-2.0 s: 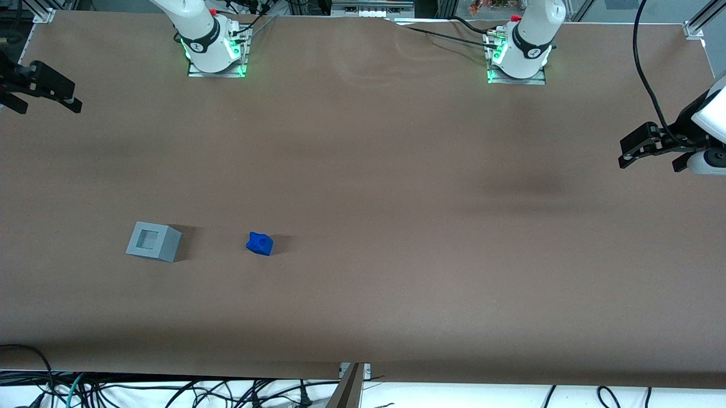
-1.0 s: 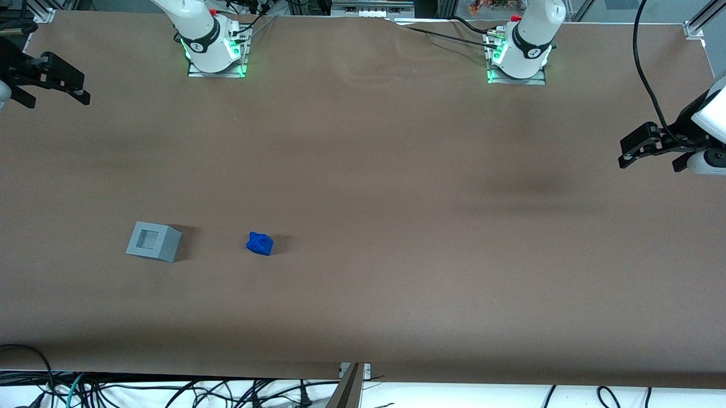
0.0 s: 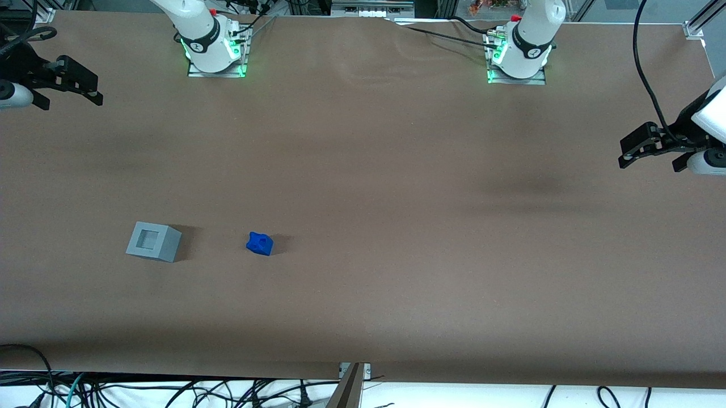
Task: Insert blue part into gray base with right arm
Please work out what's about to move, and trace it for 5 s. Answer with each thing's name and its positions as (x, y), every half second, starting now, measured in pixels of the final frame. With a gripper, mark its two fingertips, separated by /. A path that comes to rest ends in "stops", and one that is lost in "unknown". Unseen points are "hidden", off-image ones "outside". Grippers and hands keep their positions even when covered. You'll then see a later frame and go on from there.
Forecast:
blue part: (260, 244) (260, 244) (260, 244) (260, 244) (260, 244) (260, 244) (260, 244) (260, 244) (260, 246) (212, 234) (133, 228)
left gripper: (101, 105)/(103, 97) (107, 110)/(110, 102) (128, 127)/(131, 119) (196, 185)/(199, 176) (243, 225)/(247, 216) (262, 242)/(266, 234) (268, 248)/(271, 239) (266, 249)/(270, 240) (265, 249)/(269, 241) (221, 233)/(222, 226) (138, 223)/(138, 215)

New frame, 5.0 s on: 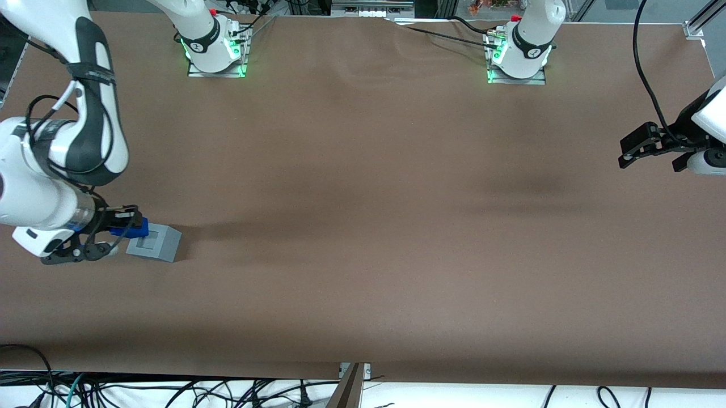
blue part: (133, 228) (129, 232) (133, 240) (137, 240) (139, 241) stops
left gripper: (138, 223)/(138, 215) (134, 229)/(134, 221) (136, 239)/(136, 230) (142, 240)/(142, 231) (144, 241)/(144, 232) (145, 242)/(145, 234) stops

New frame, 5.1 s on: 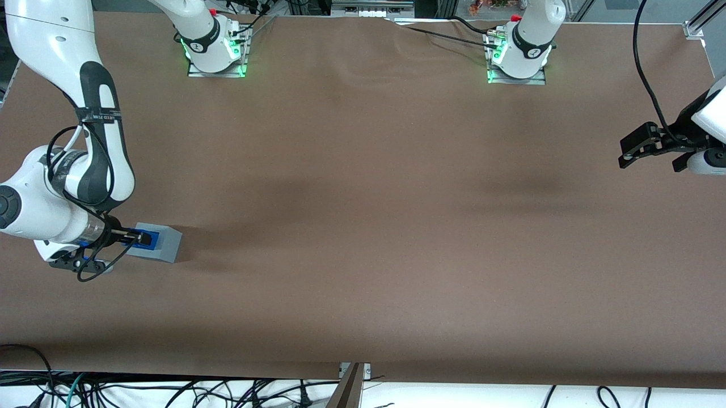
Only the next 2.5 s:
left gripper: (151, 243)/(151, 236) (154, 240)/(154, 232) (139, 232)/(140, 224) (125, 209)/(127, 200) (111, 185)/(113, 176) (101, 168)/(103, 159)

